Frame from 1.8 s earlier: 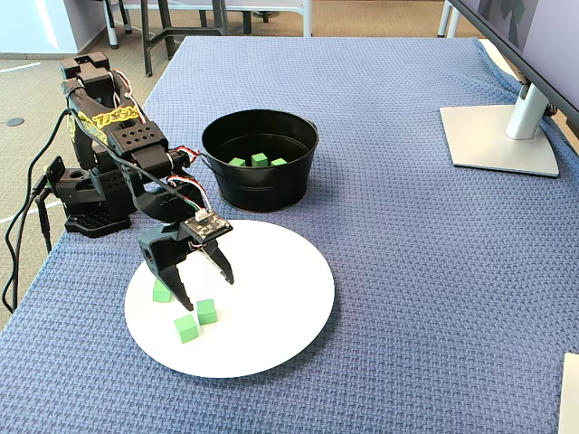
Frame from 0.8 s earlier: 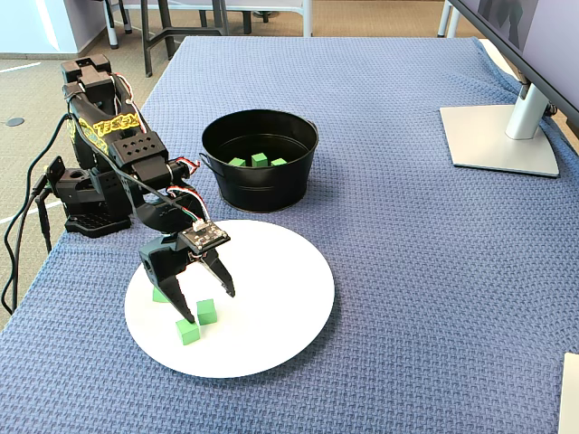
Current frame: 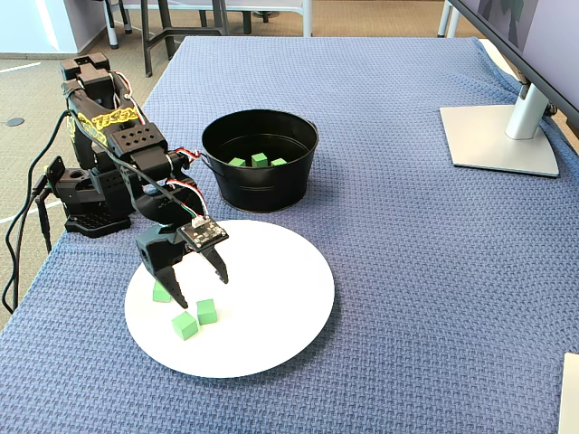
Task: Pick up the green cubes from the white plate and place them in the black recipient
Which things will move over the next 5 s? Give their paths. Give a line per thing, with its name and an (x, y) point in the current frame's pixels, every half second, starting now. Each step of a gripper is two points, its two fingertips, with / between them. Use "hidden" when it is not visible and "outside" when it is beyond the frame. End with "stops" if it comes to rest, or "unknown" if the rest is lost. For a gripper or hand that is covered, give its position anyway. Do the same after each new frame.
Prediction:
green cube: (206, 312) (206, 312) (206, 312) (206, 312) (206, 311) (204, 304) (216, 240) (245, 150) (255, 143) (251, 168) (251, 168)
gripper: (187, 309)/(213, 294) (190, 304)/(216, 289) (193, 310)/(219, 296) (197, 318)/(222, 304) (198, 320)/(222, 306) (199, 320)/(203, 318) (205, 252)/(209, 250) (240, 142)/(243, 140) (262, 135)/(267, 131) (260, 121)/(287, 97) (219, 240)/(252, 227)

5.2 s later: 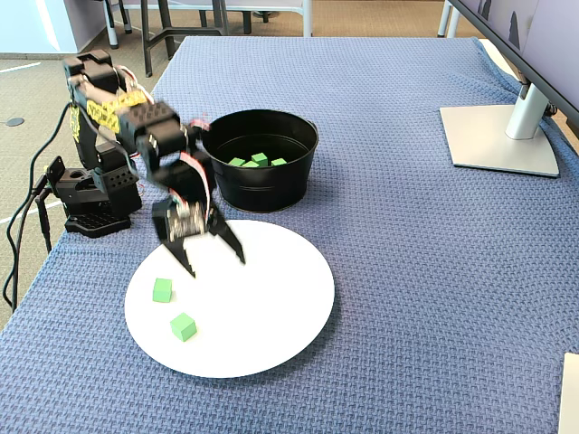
green cube: (183, 326) (183, 326) (183, 326) (189, 329) (190, 329) (190, 329) (192, 316) (195, 284) (199, 252) (247, 184) (272, 144)
gripper: (202, 278)/(235, 269) (171, 310)/(201, 294) (171, 322)/(195, 302) (177, 331)/(199, 309) (165, 333)/(189, 312) (164, 343)/(187, 321) (171, 353)/(193, 332) (176, 353)/(179, 350) (187, 276)/(190, 274) (257, 172)/(259, 170) (274, 132)/(277, 130)

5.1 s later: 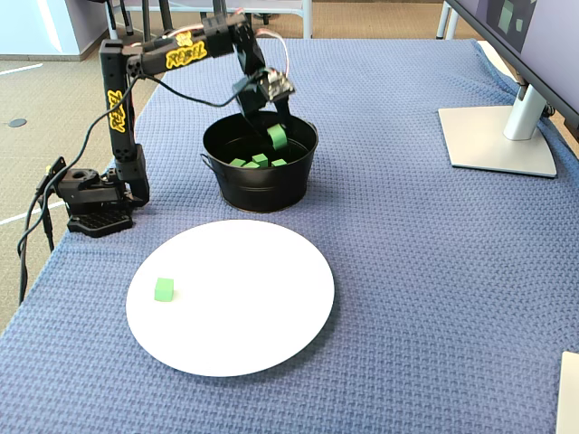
green cube: (277, 137) (276, 164) stops
gripper: (276, 140)/(279, 138) (273, 134)/(289, 125) (238, 224)/(239, 223) (205, 237)/(205, 237) (186, 240)/(186, 240) (187, 253)/(188, 251) (167, 267)/(177, 250) (160, 287)/(175, 263) (160, 297)/(176, 273) (156, 306)/(171, 282) (157, 311)/(169, 292)

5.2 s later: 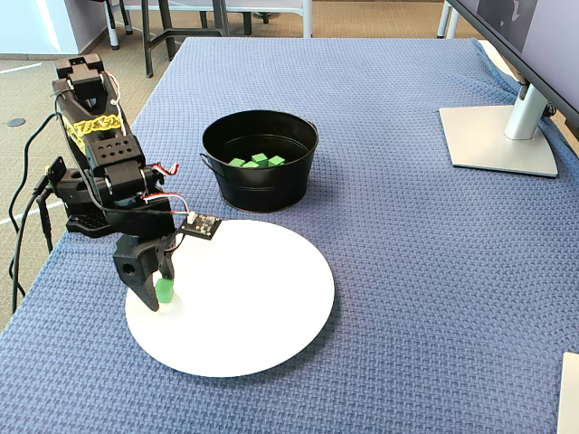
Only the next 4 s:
green cube: (164, 290) (186, 253) (208, 215) (230, 177) (245, 173) (260, 168) stops
gripper: (158, 313)/(167, 298) (159, 313)/(160, 311) (159, 274)/(161, 272) (221, 193)/(224, 191) (261, 120)/(264, 119) (262, 142)/(269, 140) (250, 110)/(259, 104) (198, 171)/(198, 171) (186, 191)/(186, 191)

